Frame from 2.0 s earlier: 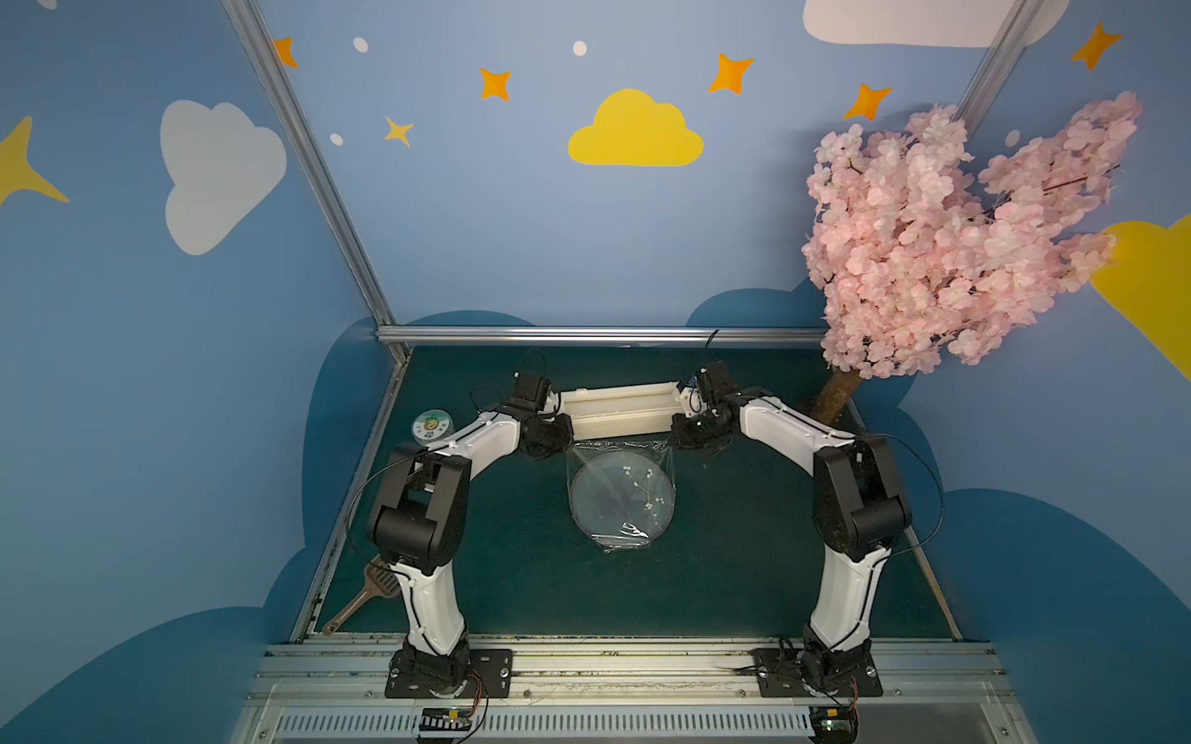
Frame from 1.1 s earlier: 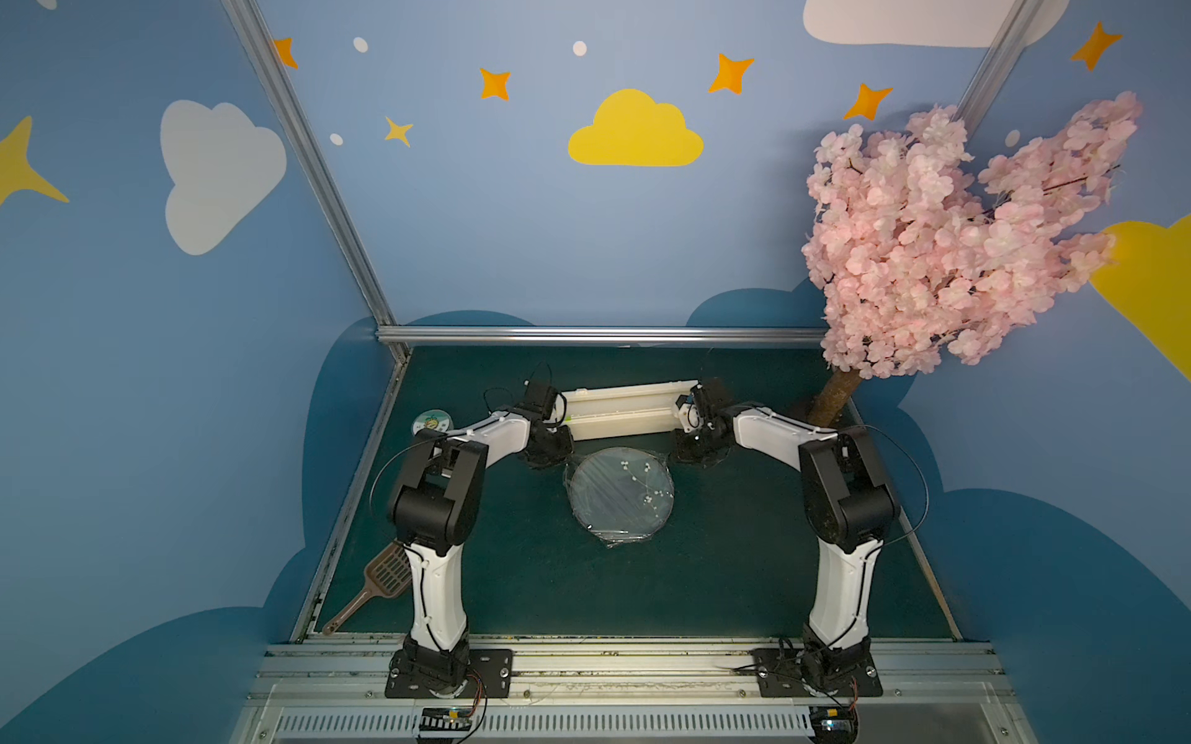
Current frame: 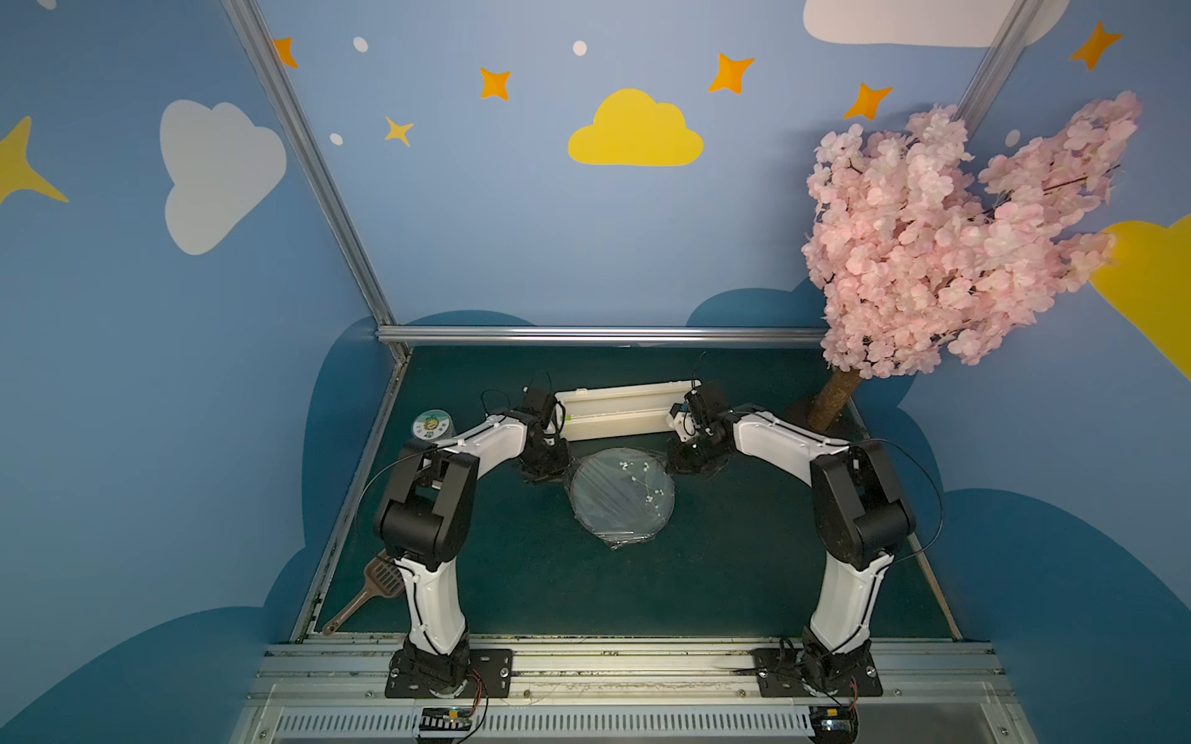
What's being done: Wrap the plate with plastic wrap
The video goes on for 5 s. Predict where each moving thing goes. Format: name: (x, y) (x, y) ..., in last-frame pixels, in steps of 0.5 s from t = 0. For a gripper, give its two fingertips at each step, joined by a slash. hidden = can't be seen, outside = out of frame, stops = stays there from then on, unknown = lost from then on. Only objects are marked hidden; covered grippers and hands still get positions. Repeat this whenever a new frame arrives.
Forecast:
round grey plate: (622, 495) (622, 495) (622, 495) (622, 495) (621, 495) (620, 494) (623, 489) (636, 472) stops
clear plastic wrap sheet: (622, 495) (622, 495) (622, 495) (622, 495) (621, 495) (620, 494) (623, 490) (635, 474) stops
robot's left gripper: (560, 476)/(566, 474) (563, 479)/(565, 478) (563, 480)/(567, 479) (547, 463)/(567, 457) (568, 474)/(585, 468) (578, 484)/(593, 478) (577, 481)/(593, 472) (567, 437)/(582, 426) (590, 441)/(602, 430) (607, 449)/(612, 444) (604, 451)/(606, 449)
robot's right gripper: (668, 469)/(668, 469) (674, 471)/(674, 471) (674, 481)/(674, 481) (672, 471)/(685, 471) (663, 497)/(676, 498) (648, 493)/(658, 499) (656, 488)/(658, 489) (672, 471)/(674, 472) (671, 464)/(671, 465) (670, 463)/(671, 464) (675, 465)/(682, 471)

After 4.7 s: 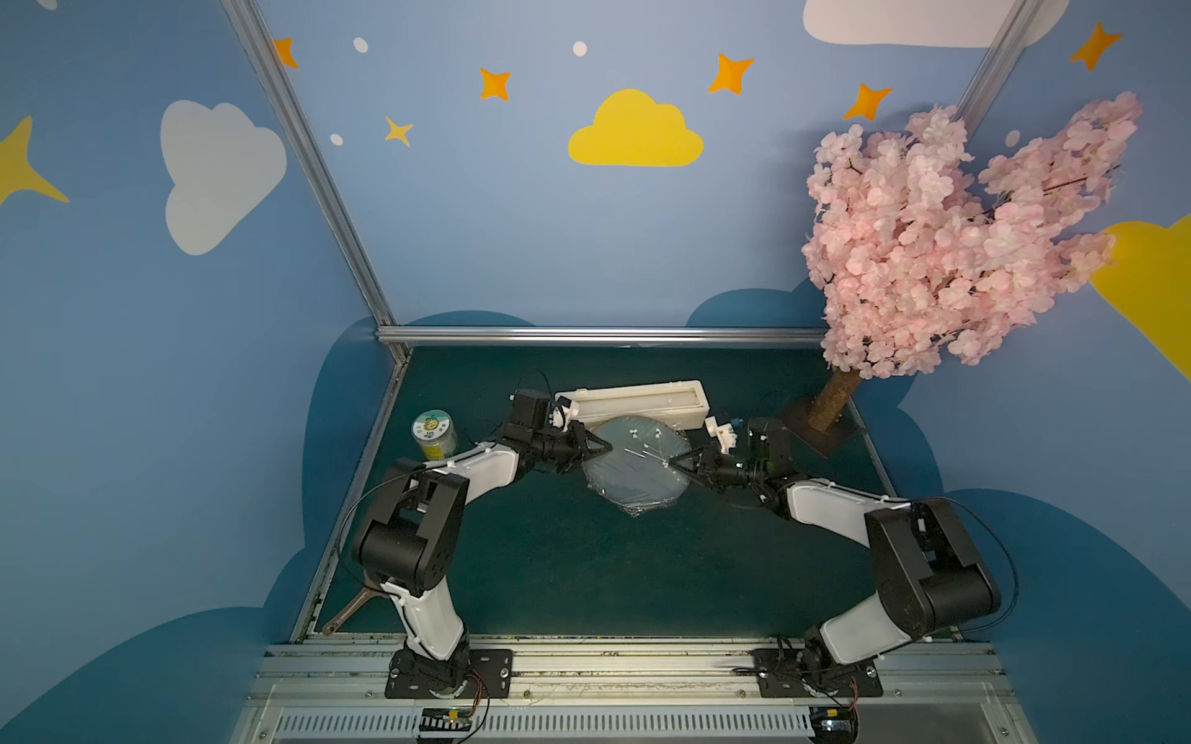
round grey plate: (636, 461) (635, 469) (637, 475) (638, 476) (636, 473) (638, 480) (640, 490) stops
clear plastic wrap sheet: (636, 463) (635, 471) (637, 477) (638, 478) (636, 475) (638, 480) (640, 490) (639, 498) stops
robot's left gripper: (608, 448)/(610, 446) (604, 453)/(606, 452) (610, 457)/(612, 455) (612, 457)/(614, 456) (611, 454)/(612, 453) (606, 456)/(617, 447) (563, 456)/(582, 442) (563, 468)/(582, 454) (562, 471)/(582, 458) (564, 479)/(584, 466) (565, 485)/(587, 472)
robot's right gripper: (670, 461)/(672, 464) (688, 457)/(698, 463) (669, 411)/(681, 413) (654, 437)/(661, 442) (653, 437)/(655, 439) (655, 440)/(657, 441) (664, 454)/(666, 454) (658, 466)/(659, 466) (664, 467)/(674, 472) (682, 507)/(695, 515) (660, 506)/(672, 515)

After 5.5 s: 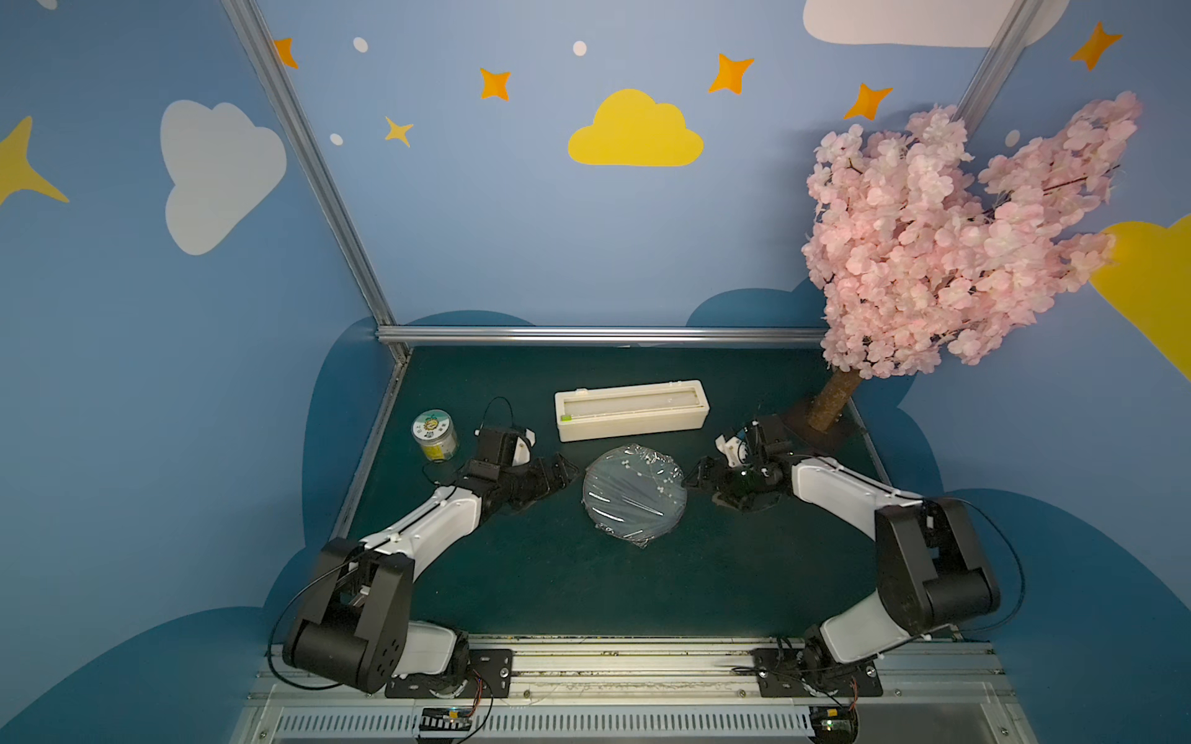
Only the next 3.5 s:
robot's left gripper: (544, 487)/(577, 471) (514, 496)/(554, 491) (503, 489)/(545, 484) (501, 483)/(544, 476) (493, 456)/(538, 458) (470, 460)/(515, 468) (451, 457)/(497, 456) (449, 448)/(494, 445)
robot's right gripper: (684, 483)/(713, 497) (752, 452)/(795, 464) (772, 459)/(816, 467) (763, 452)/(806, 456) stops

